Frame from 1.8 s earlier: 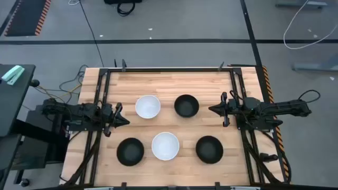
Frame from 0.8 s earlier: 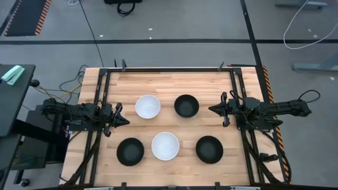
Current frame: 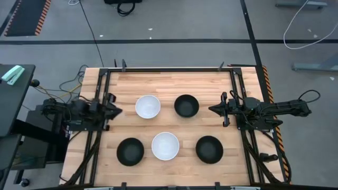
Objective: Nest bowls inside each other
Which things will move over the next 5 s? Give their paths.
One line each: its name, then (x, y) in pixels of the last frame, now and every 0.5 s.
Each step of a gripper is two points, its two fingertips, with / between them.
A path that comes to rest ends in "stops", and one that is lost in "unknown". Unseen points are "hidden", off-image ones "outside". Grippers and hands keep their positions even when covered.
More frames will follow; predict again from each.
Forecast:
robot's left gripper: (122, 109)/(121, 110) (121, 99)/(121, 100) (119, 88)/(119, 88) (119, 87)/(119, 87) (119, 87)/(119, 87) (118, 86)/(120, 88) (114, 87)/(117, 89) (117, 96)/(120, 98) (117, 98)/(121, 100) (118, 99)/(122, 101) (120, 100)/(124, 101)
robot's right gripper: (208, 108)/(208, 108) (208, 108)/(208, 107) (213, 96)/(213, 95) (213, 94)/(213, 93) (213, 87)/(213, 87) (209, 81)/(210, 80) (201, 91)/(204, 89) (198, 102)/(201, 99) (193, 105)/(196, 103) (193, 104)/(193, 104) (196, 99)/(196, 99)

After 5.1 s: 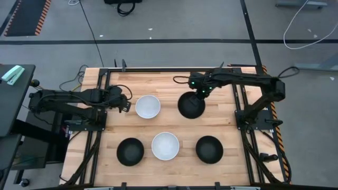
black bowl: (191, 105) (203, 128) (210, 145) (209, 150) (207, 148) (204, 143) (204, 140) stops
black bowl: (209, 149) (209, 149) (209, 149) (209, 150) (207, 149) (204, 144) (204, 140) stops
white bowl: (148, 107) (148, 107) (148, 107) (148, 107) (148, 107) (148, 107) (148, 107) (148, 107) (148, 107) (151, 104) (154, 101)
robot's left gripper: (120, 99)/(124, 100) (124, 95)/(128, 96) (127, 95)/(130, 96) (127, 95)/(130, 97) (128, 95)/(131, 96) (129, 94)/(132, 96) (132, 97)/(135, 98) (136, 98)/(139, 99) (138, 98)/(140, 99) (141, 102)/(143, 103) (147, 97)/(147, 98)
robot's right gripper: (198, 99)/(198, 99) (217, 118)/(217, 118) (216, 139)/(216, 139) (214, 142)/(214, 142) (210, 140)/(211, 139) (208, 137)/(210, 134) (207, 132)/(210, 129) (209, 128)/(211, 125) (210, 127)/(212, 124) (211, 129)/(213, 125) (222, 140)/(224, 138)

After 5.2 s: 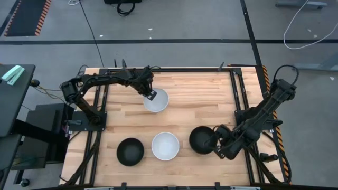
black bowl: (203, 140) (202, 139) (185, 126) (172, 117) stops
black bowl: (203, 141) (202, 140) (185, 127) (172, 117) stops
white bowl: (156, 100) (158, 99) (157, 100) (156, 98) (158, 96) (165, 106) (171, 116) stops
robot's left gripper: (150, 95)/(150, 95) (153, 93)/(153, 93) (152, 93)/(152, 94) (150, 92)/(150, 92) (153, 88)/(153, 88) (161, 104)/(162, 104) (166, 108)/(167, 108) (167, 107)/(167, 107) (167, 105)/(169, 107) (164, 96)/(167, 99) (164, 100)/(165, 102)
robot's right gripper: (222, 146)/(222, 145) (212, 156)/(212, 156) (196, 136)/(196, 136) (184, 112)/(184, 112) (186, 111)/(186, 111) (190, 126)/(190, 126) (190, 129)/(190, 129) (190, 129)/(190, 129) (190, 129)/(190, 129) (189, 127)/(189, 127) (187, 124)/(187, 124)

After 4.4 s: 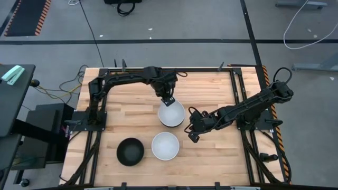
robot's left gripper: (165, 98)/(168, 101) (164, 96)/(166, 99) (167, 103)/(168, 103) (167, 105)/(167, 105) (167, 103)/(167, 103) (156, 102)/(157, 103) (137, 112)/(137, 113) (126, 131)/(128, 132) (121, 139)/(125, 141) (123, 143)/(127, 145) (125, 144)/(127, 145)

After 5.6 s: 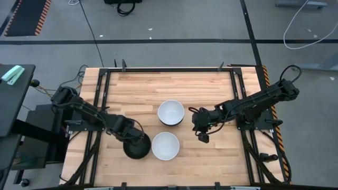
black bowl: (137, 145) (145, 126) (157, 111) (167, 100) (168, 104) (169, 107) (170, 110) stops
robot's left gripper: (126, 140)/(127, 140) (134, 119)/(134, 119) (149, 92)/(149, 92) (159, 96)/(159, 97) (160, 102)/(160, 102) (161, 105)/(161, 105) (161, 105)/(162, 105) (161, 104)/(163, 106) (163, 96)/(167, 98) (163, 102)/(164, 103) (162, 104)/(163, 104)

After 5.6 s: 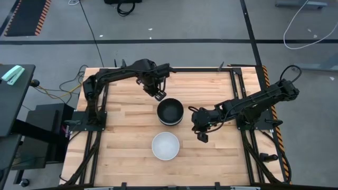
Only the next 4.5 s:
robot's left gripper: (153, 96)/(154, 97) (143, 99)/(144, 100) (136, 106)/(136, 106) (130, 113)/(131, 113) (131, 114)/(131, 115) (136, 115)/(136, 116) (137, 115)/(137, 115) stops
robot's right gripper: (193, 130)/(193, 130) (188, 129)/(188, 128) (185, 126)/(185, 125) (179, 131)/(179, 131) (176, 143)/(177, 142) (178, 140)/(181, 138) (178, 140)/(181, 138) (175, 143)/(178, 142) (174, 146)/(176, 144) (174, 144)/(174, 143)

